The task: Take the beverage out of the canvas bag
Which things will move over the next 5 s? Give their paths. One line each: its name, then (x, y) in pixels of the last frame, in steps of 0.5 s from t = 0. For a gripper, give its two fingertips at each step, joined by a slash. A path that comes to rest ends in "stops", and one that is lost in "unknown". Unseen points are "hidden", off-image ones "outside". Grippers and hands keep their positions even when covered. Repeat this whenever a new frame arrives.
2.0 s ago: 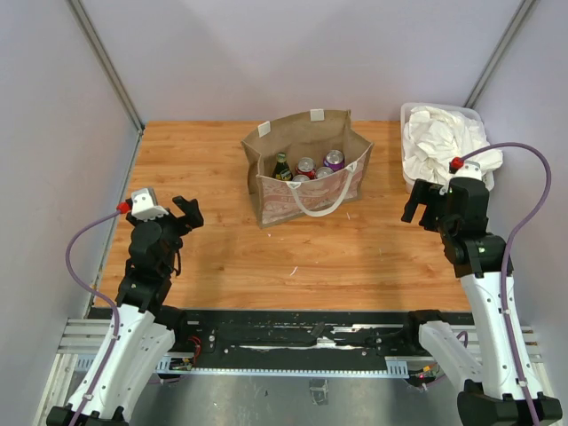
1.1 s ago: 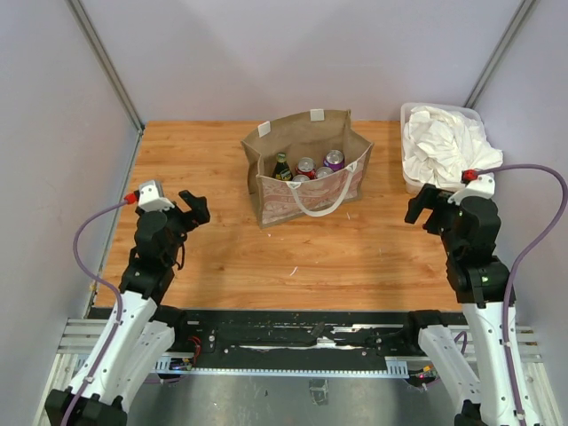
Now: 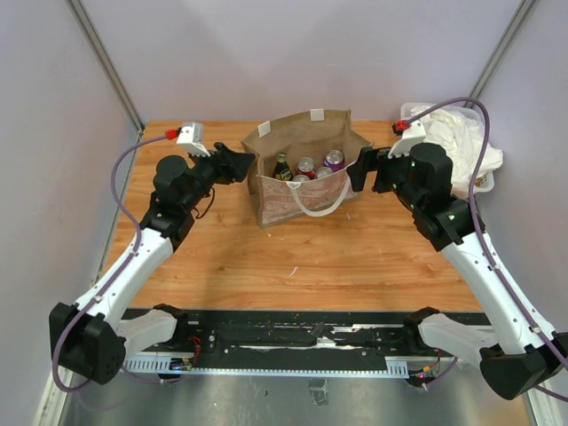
robot's left gripper: (236, 154)/(254, 154) (253, 153)/(270, 152) (267, 172)/(269, 172) (269, 181)/(269, 181) (276, 190)/(276, 190) (281, 192)/(281, 192) (271, 195)/(281, 195) (261, 202)/(286, 202) (273, 213)/(279, 213) (263, 217)/(285, 217) (258, 226)/(281, 223)
robot's right gripper: (348, 168)/(382, 162) (349, 168)/(383, 162) (340, 166)/(365, 160) (328, 170)/(344, 164) (317, 179)/(332, 172) (312, 192)/(326, 185) (293, 211)/(305, 202) (290, 214)/(302, 204) stops

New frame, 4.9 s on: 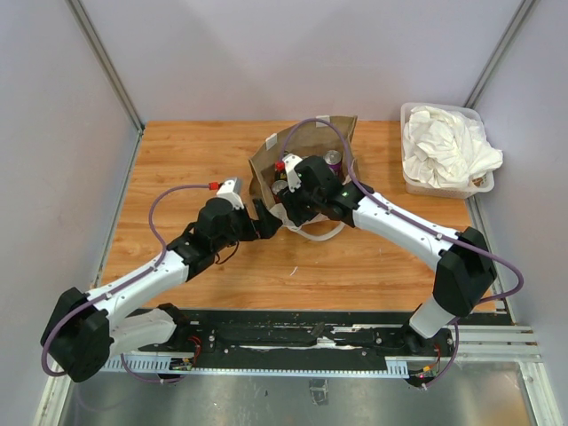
robot's left gripper: (257, 222)/(281, 221) (265, 234)/(287, 230) (269, 225)/(288, 220) (273, 225)/(284, 222) (282, 224)/(282, 224) (278, 227)/(278, 227) stops
robot's right gripper: (288, 217)/(300, 207) (287, 217)/(299, 206) (287, 218)/(300, 208) (288, 220)/(300, 211) (291, 215)/(304, 205) (289, 186)/(303, 178) (274, 193)/(290, 182) (273, 200)/(293, 186) (271, 197)/(291, 183) (272, 197)/(291, 181) (268, 198)/(285, 182)

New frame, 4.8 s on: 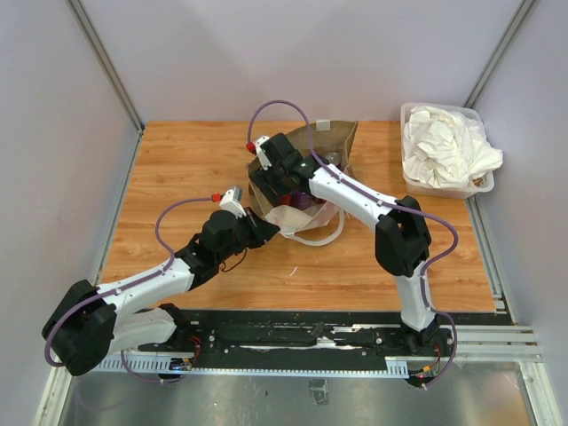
red cola can: (282, 194) (282, 194) (282, 194) (283, 194) (284, 192) (284, 191) hidden hidden hidden (388, 224) (385, 230)
robot's right gripper: (269, 197)/(287, 181) (268, 199)/(285, 184) (269, 202)/(286, 186) (271, 199)/(284, 188) (273, 199)/(287, 187) (277, 186)/(293, 173) (301, 163)/(320, 149) (376, 171)/(401, 163) (389, 211)/(411, 209) (381, 222)/(402, 221) (373, 222)/(406, 222)

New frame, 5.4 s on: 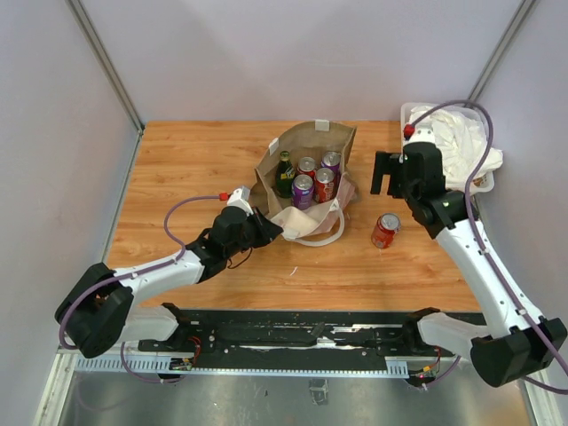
purple soda can: (303, 192) (303, 192) (303, 192) (303, 192) (303, 192) (303, 192) (303, 190) (319, 166) (372, 165) (419, 195) (415, 224)
robot's right gripper: (374, 179)/(410, 180) (318, 166)/(348, 154) (293, 183)/(317, 168) (292, 190)/(315, 176) (289, 195)/(311, 181) (293, 194)/(310, 183) (293, 194)/(310, 183) (305, 160)/(327, 149) (364, 146)/(391, 137) (421, 186)/(448, 188) (411, 216)/(435, 219)

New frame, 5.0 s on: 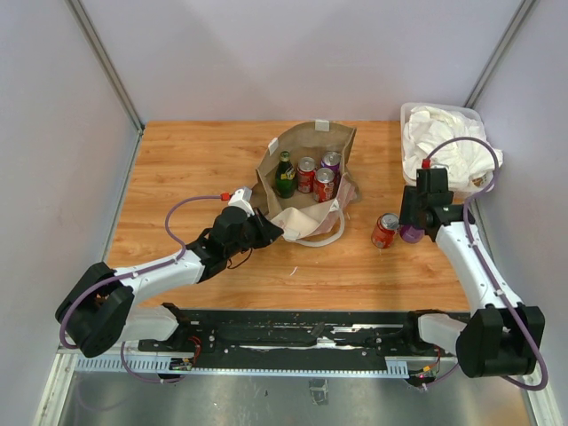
robot's right gripper: (409, 218)/(433, 221) (410, 220)/(433, 224) (408, 222)/(434, 227) (410, 205)/(441, 212) (366, 153)/(396, 149) (310, 169)/(335, 156) (305, 181)/(328, 166) (315, 191)/(340, 176) (312, 189)/(338, 175) (318, 189)/(335, 180) (319, 187)/(337, 179)

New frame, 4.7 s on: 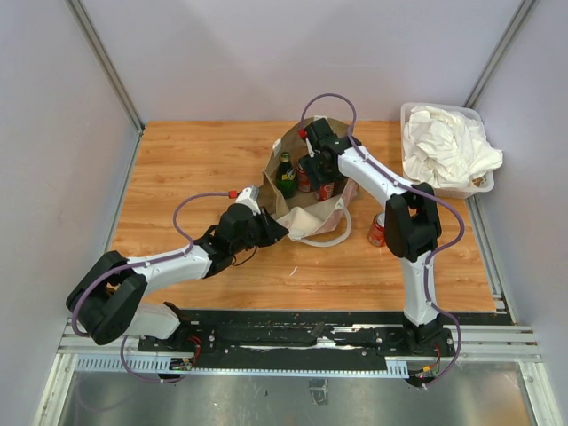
red cola can: (324, 185) hidden hidden hidden hidden (399, 255) stops
robot's right gripper: (318, 189)/(336, 180) (322, 172)/(342, 163) (348, 175)/(372, 166) (401, 228)/(428, 227) (398, 253)/(423, 254) (393, 260)/(416, 263) (384, 257)/(417, 262) (387, 235)/(422, 239) (362, 170)/(399, 167) (316, 157)/(317, 156) (315, 160)/(316, 160)

